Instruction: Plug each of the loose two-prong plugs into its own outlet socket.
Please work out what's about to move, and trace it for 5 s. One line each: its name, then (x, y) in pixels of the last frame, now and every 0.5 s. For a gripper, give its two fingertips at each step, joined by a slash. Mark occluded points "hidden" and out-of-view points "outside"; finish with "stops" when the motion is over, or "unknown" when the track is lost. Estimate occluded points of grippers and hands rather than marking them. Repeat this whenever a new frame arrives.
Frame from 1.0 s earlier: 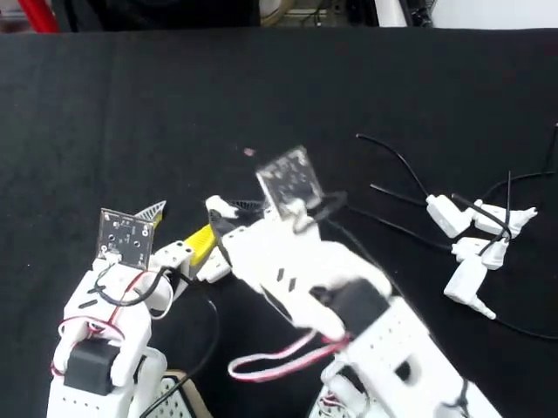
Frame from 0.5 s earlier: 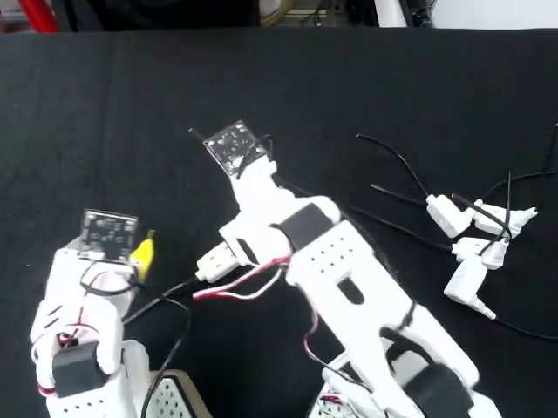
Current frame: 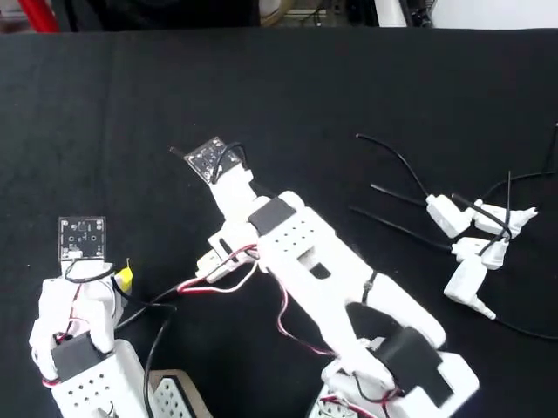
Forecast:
white socket with black cord: (219, 260) (219, 260) (213, 268) (254, 265) (362, 244) (453, 266) hidden hidden (453, 266) stops
joined white plug and socket: (481, 252) (481, 252) (481, 252) (481, 252) (481, 252) hidden hidden (499, 253) stops
joined white plug and socket: (468, 286) (468, 286) (468, 286) (468, 286) (468, 286) hidden hidden (486, 299) stops
left gripper: (80, 260)/(128, 260) (80, 261)/(128, 261) (80, 261)/(128, 261) (83, 261)/(130, 262) (89, 260)/(136, 264) (102, 259)/(146, 264) (111, 258)/(153, 266) (124, 259)/(141, 264) (131, 259)/(138, 262) stops
right gripper: (229, 255)/(252, 235) (231, 257)/(245, 240) (222, 264)/(236, 249) (263, 260)/(278, 248) (374, 241)/(393, 237) (464, 251)/(483, 259) (438, 231)/(473, 238) (389, 226)/(436, 222) (364, 226)/(396, 224) (363, 240)/(385, 239) (366, 258)/(381, 257)

